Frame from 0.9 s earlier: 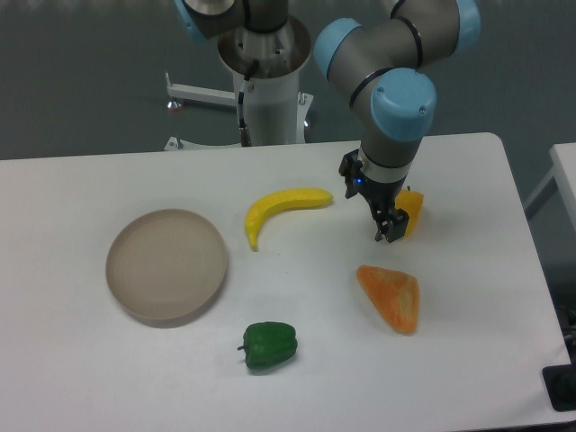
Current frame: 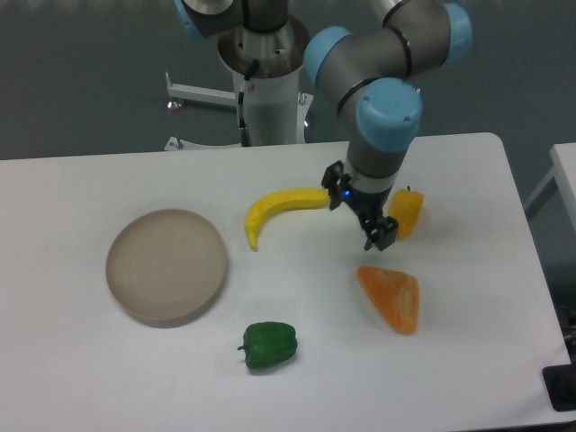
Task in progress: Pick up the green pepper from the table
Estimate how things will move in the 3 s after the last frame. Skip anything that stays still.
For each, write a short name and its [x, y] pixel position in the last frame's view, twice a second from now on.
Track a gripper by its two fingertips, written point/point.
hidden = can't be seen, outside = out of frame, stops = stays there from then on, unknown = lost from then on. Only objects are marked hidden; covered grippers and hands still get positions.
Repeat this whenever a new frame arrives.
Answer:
green pepper: [269, 345] [269, 345] [269, 345] [269, 345] [270, 346] [277, 338] [316, 258]
gripper: [370, 245]/[336, 209] [314, 291]/[275, 257] [291, 346]/[257, 309] [283, 356]/[258, 315] [274, 361]/[251, 320] [278, 348]/[270, 335] [318, 265]/[307, 254]

